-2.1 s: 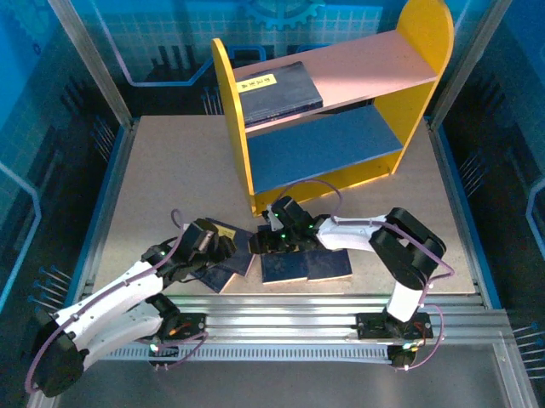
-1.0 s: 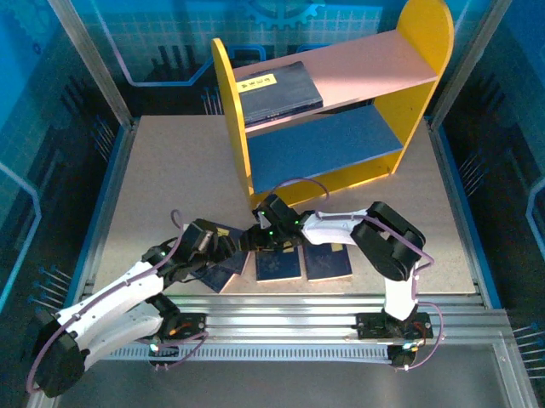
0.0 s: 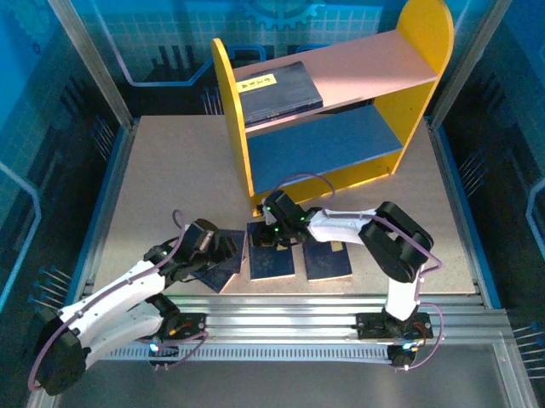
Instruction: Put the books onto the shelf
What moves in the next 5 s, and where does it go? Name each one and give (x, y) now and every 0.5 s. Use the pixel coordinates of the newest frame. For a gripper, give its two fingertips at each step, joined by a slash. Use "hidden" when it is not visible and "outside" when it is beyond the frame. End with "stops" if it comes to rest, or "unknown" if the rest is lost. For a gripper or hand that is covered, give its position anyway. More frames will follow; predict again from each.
dark navy book with yellow label: (218, 249) (217, 249) (217, 249) (216, 249) (215, 248) (215, 247) (231, 227) (255, 210) (260, 209) stops
robot's left gripper: (216, 256)/(231, 248) (210, 254)/(225, 245) (207, 259)/(222, 249) (208, 259)/(223, 249) (208, 258)/(223, 248) (208, 258)/(223, 248) (212, 221)/(229, 213) (211, 218)/(233, 213) (226, 215)/(246, 213) (228, 214)/(247, 213) (231, 215)/(248, 214)
robot's right gripper: (254, 242)/(254, 242) (240, 247)/(249, 247) (233, 246)/(246, 245) (232, 246)/(246, 245) (233, 246)/(243, 246) (238, 248)/(240, 248) (256, 232)/(257, 232) (288, 212)/(288, 211) (289, 218)/(289, 218) (291, 216)/(292, 216) (293, 211)/(293, 211)

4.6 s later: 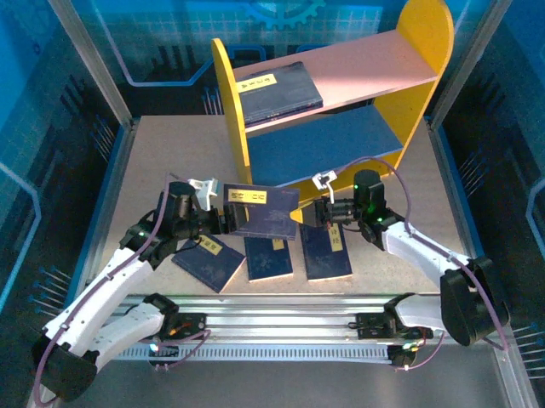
dark navy book with yellow label: (261, 211) (261, 209) (262, 209) (264, 212) (266, 209) (266, 205) (268, 204) (281, 179) (294, 112) (299, 71) (295, 71)
robot's left gripper: (229, 215)/(247, 214) (235, 215)/(249, 216) (239, 216)/(245, 217) (238, 217)/(241, 217) (242, 213)/(243, 213) (241, 212)/(242, 212) (240, 214)/(241, 214) (235, 207)/(242, 209) (229, 214)/(235, 214) (220, 216)/(227, 217) (219, 218)/(226, 218)
robot's right gripper: (292, 215)/(292, 214) (292, 211)/(292, 211) (294, 210)/(294, 210) (295, 212)/(295, 212) (294, 208)/(297, 206) (294, 211)/(299, 210) (291, 217)/(291, 217) (314, 194)/(315, 193) (338, 120)/(339, 119) (328, 83)/(329, 82) (325, 84)/(325, 84)

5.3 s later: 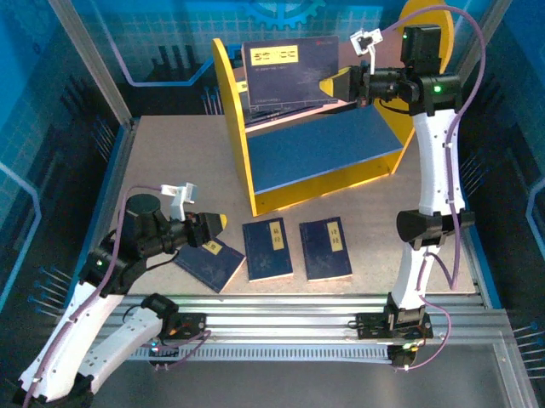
dark navy book with yellow label: (292, 73) (285, 76) (284, 82) (283, 86) (281, 88) (277, 89) stops
robot's right gripper: (321, 86)/(321, 85) (314, 88)/(315, 86) (313, 85)/(319, 80) (313, 81)/(323, 76) (311, 75)/(320, 71) (306, 72)/(313, 68) (302, 68)/(307, 66) (302, 67)/(306, 65) (310, 72)/(317, 69) (321, 93)/(330, 84) (316, 104)/(325, 89)

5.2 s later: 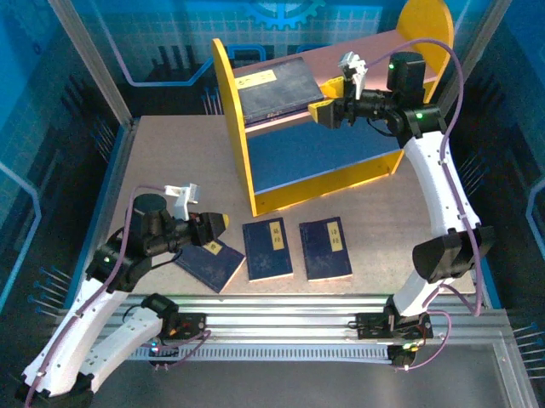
robot's left gripper: (220, 218)/(228, 218) (220, 218)/(228, 218) (220, 218)/(228, 218) (221, 217)/(229, 217) (221, 217)/(229, 217) (221, 217)/(229, 217) (219, 216)/(229, 217) (215, 223)/(225, 221) (215, 253)/(226, 247) (226, 256)/(237, 251) (238, 266)/(250, 260)
robot's right gripper: (310, 109)/(319, 92) (307, 109)/(319, 91) (307, 108)/(320, 91) (306, 108)/(318, 93) (306, 108)/(318, 94) (306, 108)/(319, 93) (329, 101)/(344, 90) (343, 155)/(360, 149) (302, 225)/(316, 222) (287, 241)/(298, 240) (284, 243)/(294, 242)

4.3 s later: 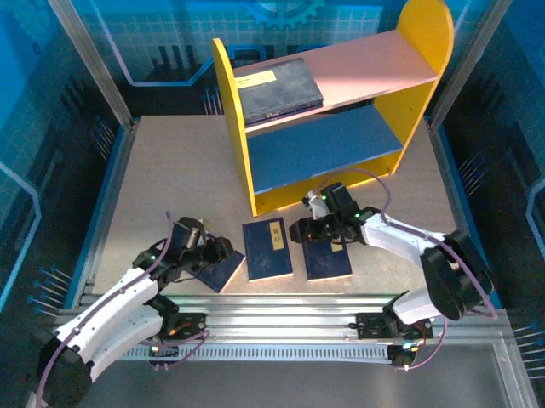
robot's left gripper: (221, 255)/(231, 249) (234, 262)/(246, 257) (240, 269)/(252, 264) (243, 269)/(256, 264) (247, 266)/(260, 261) (250, 264)/(264, 258) (251, 262)/(265, 257) (247, 261)/(262, 256) (247, 262)/(262, 257) (250, 261)/(265, 256) (259, 245)/(274, 241)
robot's right gripper: (290, 235)/(301, 233) (284, 241)/(295, 240) (283, 245)/(293, 243) (282, 245)/(292, 243) (283, 246)/(291, 244) (284, 245)/(292, 243) (288, 244)/(295, 243) (295, 249)/(303, 247) (290, 252)/(297, 250) stops

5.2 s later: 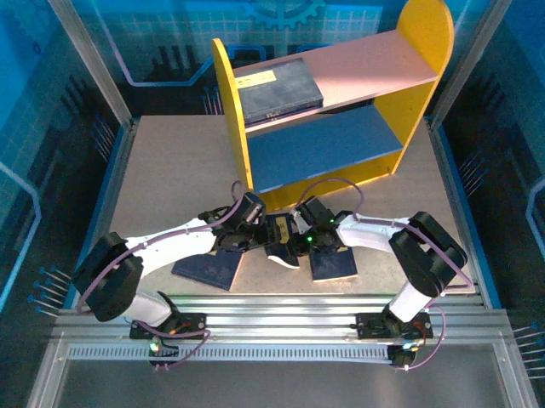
dark blue book with yellow label: (278, 241) (277, 241) (277, 240) (279, 232) (288, 212) (296, 185) (303, 169) (310, 165) stops
robot's left gripper: (263, 241)/(278, 237) (259, 245)/(271, 242) (261, 245)/(265, 244) (265, 236)/(267, 236) (276, 219)/(278, 219) (284, 188)/(286, 188) (294, 178)/(297, 177) (301, 177)/(304, 177) (306, 174)/(308, 174) stops
robot's right gripper: (291, 251)/(296, 249) (291, 251)/(296, 249) (290, 251)/(297, 249) (292, 239)/(304, 236) (312, 225)/(325, 223) (325, 213)/(335, 216) (325, 207)/(333, 215) (324, 199)/(330, 208) (319, 195)/(323, 202) (318, 192)/(319, 202) (320, 191)/(319, 198)

